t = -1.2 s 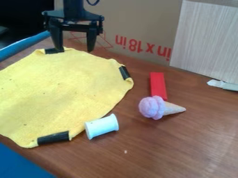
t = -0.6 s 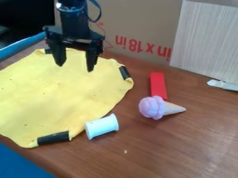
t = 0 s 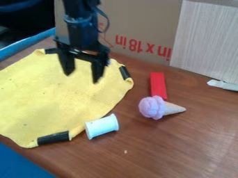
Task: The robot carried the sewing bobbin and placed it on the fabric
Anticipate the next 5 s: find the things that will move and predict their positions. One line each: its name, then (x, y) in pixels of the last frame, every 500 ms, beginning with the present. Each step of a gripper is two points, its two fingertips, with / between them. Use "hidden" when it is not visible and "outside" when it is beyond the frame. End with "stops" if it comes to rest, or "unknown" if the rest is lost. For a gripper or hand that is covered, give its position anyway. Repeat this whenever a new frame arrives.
white sewing bobbin: (102, 127) (102, 127) (102, 127) (102, 127) (102, 126) (103, 125) (101, 114) (91, 85) (80, 72) (76, 64) (65, 55)
black robot gripper: (68, 75)/(95, 83) (74, 87)/(96, 97) (81, 100)/(98, 112) (87, 112)/(101, 127) (92, 118)/(104, 131) (97, 124)/(106, 131) (96, 112)/(105, 118) (84, 83)/(97, 86) (73, 73)/(88, 72) (68, 65)/(83, 64) (58, 57)/(73, 55)

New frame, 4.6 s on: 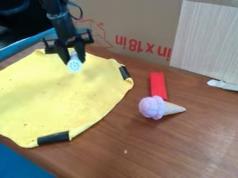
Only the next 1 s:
white sewing bobbin: (75, 62) (63, 54) (57, 54)
black robot gripper: (67, 64)/(83, 62) (57, 57)/(71, 55) (50, 56)/(65, 55)

